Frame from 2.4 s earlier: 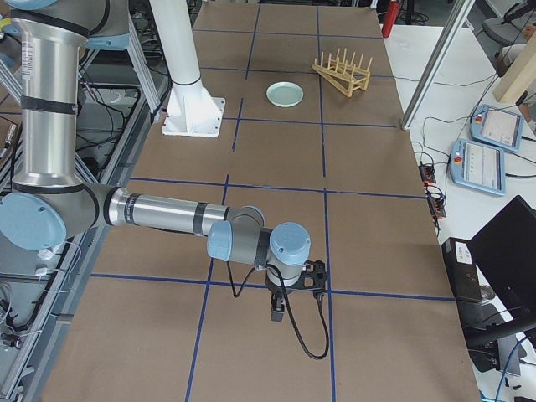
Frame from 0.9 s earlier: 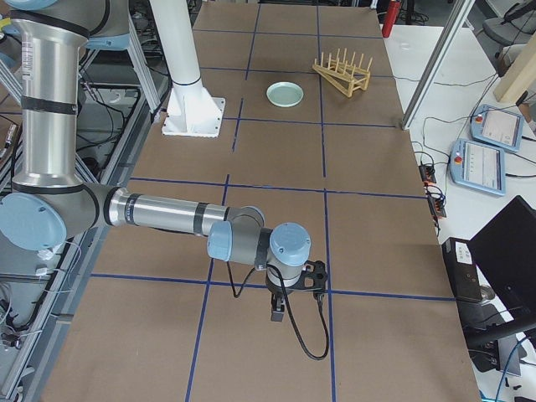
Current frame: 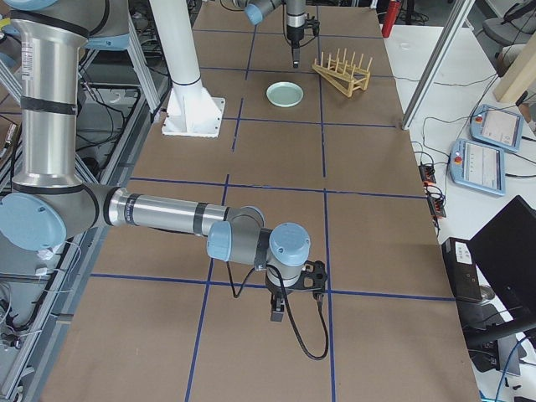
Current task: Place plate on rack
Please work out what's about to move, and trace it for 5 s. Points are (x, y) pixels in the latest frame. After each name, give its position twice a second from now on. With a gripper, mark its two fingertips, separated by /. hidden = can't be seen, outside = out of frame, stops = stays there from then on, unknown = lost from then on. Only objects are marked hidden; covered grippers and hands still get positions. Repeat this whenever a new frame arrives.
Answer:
pale green plate: (285, 95) (285, 95) (285, 95) (285, 95) (285, 95) (286, 93) (293, 79) (301, 65) (312, 45) (327, 18) (331, 15)
robot's left gripper: (294, 61)/(295, 71) (286, 87)/(288, 98) (281, 97)/(283, 109) (281, 100)/(283, 111) (282, 102)/(283, 112) (282, 106)/(283, 112) (282, 108)/(282, 108) (294, 85)/(294, 86) (317, 44)/(317, 44) (332, 17)/(332, 17) (336, 4)/(336, 4)

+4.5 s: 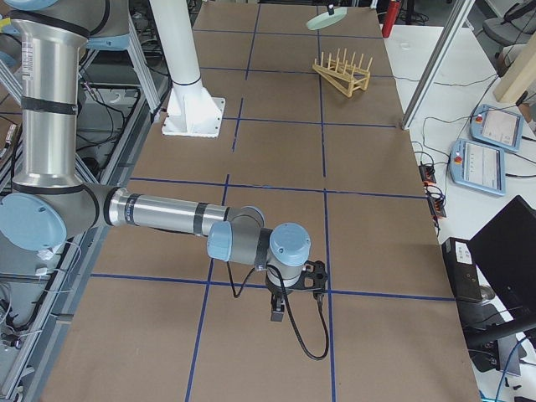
pale green plate: (327, 18) (331, 15) (338, 15) (349, 22) (359, 34) (360, 39) (360, 43) (360, 49) (360, 54) (360, 56) (360, 58)
robot's left gripper: (331, 18)/(331, 18) (336, 5)/(336, 5) (339, 3)/(340, 3) (352, 7)/(352, 7) (361, 20)/(361, 19) (362, 27)/(362, 27) (362, 31)/(363, 31) (365, 37)/(365, 37) (362, 44)/(363, 43) (360, 49)/(362, 45) (355, 52)/(361, 42)

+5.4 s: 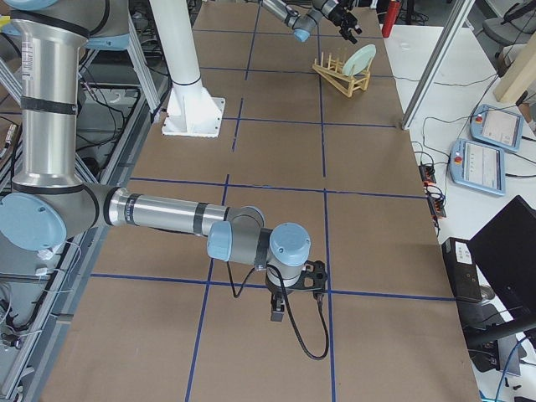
robot's left gripper: (355, 46)/(359, 38) (349, 30)/(350, 28) (340, 11)/(338, 13) outside/(334, 3) outside/(326, 4) outside/(315, 0) outside/(300, 2) stops

